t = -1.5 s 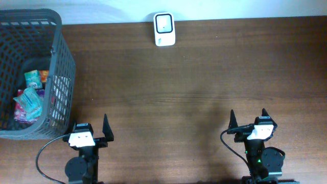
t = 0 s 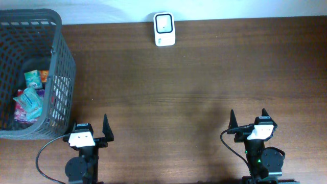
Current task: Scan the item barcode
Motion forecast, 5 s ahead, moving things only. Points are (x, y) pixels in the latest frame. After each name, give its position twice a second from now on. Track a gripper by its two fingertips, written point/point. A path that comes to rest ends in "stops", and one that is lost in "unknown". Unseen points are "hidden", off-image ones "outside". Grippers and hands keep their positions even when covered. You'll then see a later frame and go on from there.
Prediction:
teal wipes packet: (29, 102) (29, 102) (29, 102) (29, 102) (29, 102) (29, 102) (29, 102) (31, 98) (31, 98) (31, 98) (38, 80)
small orange tissue pack: (42, 76) (42, 76) (42, 76) hidden (42, 76) (42, 76) (42, 76) (42, 70) stops
robot's left gripper: (77, 119)/(104, 116) (77, 119)/(104, 115) (68, 112)/(107, 121) (91, 53)/(121, 74) (5, 47)/(35, 32) (21, 99)/(40, 87) (33, 104)/(34, 103) (34, 95)/(37, 94) (35, 99)/(40, 96) (34, 98)/(36, 96) (23, 80)/(25, 79)

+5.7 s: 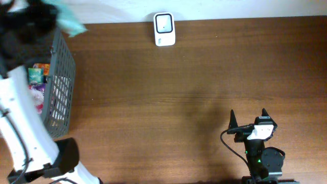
teal wipes packet: (65, 18) (159, 57) (173, 74) (186, 72) stops
red and purple packet: (31, 100) (31, 100) (31, 100) (31, 100) (31, 100) (31, 100) (31, 101) (27, 97) (23, 66) (86, 27) (141, 45)
robot's left gripper: (59, 13)/(60, 12) (161, 52)/(162, 52) (172, 70)/(176, 70) (164, 48)/(183, 47) (36, 38)/(56, 22) (14, 69)/(32, 51) (34, 94)/(49, 81) (45, 99)/(45, 99) (7, 56)/(7, 55) (107, 20)/(107, 20) (149, 45)/(150, 45)

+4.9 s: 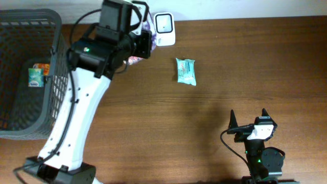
teal wipes packet: (186, 72) (186, 72) (188, 72) (195, 75) stops
red and purple packet: (138, 40) (151, 63) (165, 71) (171, 75) stops
robot's left gripper: (146, 39)/(146, 39) (160, 62)/(160, 62) (171, 73)/(171, 73) (176, 79)/(179, 80) (174, 66)/(186, 73) (87, 25)/(110, 24) (19, 58)/(39, 47) (40, 101)/(60, 92) (53, 110)/(69, 103) (57, 108)/(63, 105) (45, 88)/(47, 87)

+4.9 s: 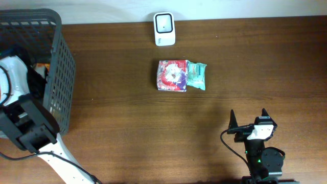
red and purple packet: (172, 76) (172, 76) (172, 76) (172, 76) (172, 76) (174, 76) (179, 75) stops
white tube with gold cap: hidden (7, 61) (21, 36) (110, 45) (142, 68) (154, 82) (159, 85) stops
robot's left gripper: (55, 101)/(57, 100) (1, 53)/(3, 51) (10, 29)/(10, 26) (120, 36)/(122, 35) (144, 72)/(146, 71) (154, 83)/(158, 83) (151, 84)/(161, 83) (137, 59)/(160, 59) (68, 30)/(91, 21) (6, 60)/(24, 45) (21, 79)/(43, 72)

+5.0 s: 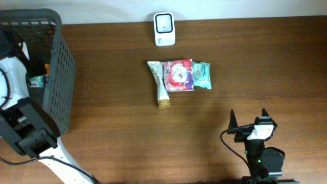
small green tissue pack: (36, 78) (36, 78) (37, 79) (18, 31) (99, 34) (135, 65) (146, 85) stops
robot's left gripper: (21, 79)/(43, 72) (34, 80)/(47, 77) (43, 82)/(43, 82) (2, 39)/(2, 39) (109, 31)/(109, 31) (147, 76)/(147, 76) (142, 86)/(150, 84) (115, 42)/(136, 35) (5, 49)/(23, 29) (20, 75)/(28, 57) (33, 79)/(39, 64)

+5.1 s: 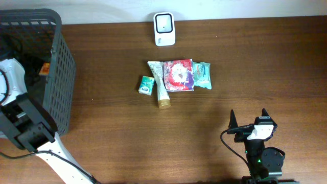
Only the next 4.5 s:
small orange tissue pack: (41, 68) (41, 68) (40, 78) (16, 27) (40, 4) (87, 14) (121, 47) (131, 77) (132, 82) (132, 82)
robot's left gripper: (36, 82)/(42, 68) (39, 77)/(43, 65) (43, 81)/(43, 81) outside outside (105, 12)/(105, 12) (125, 51)/(125, 51) (129, 77)/(131, 77) (124, 61)/(140, 60) (101, 38)/(131, 37)

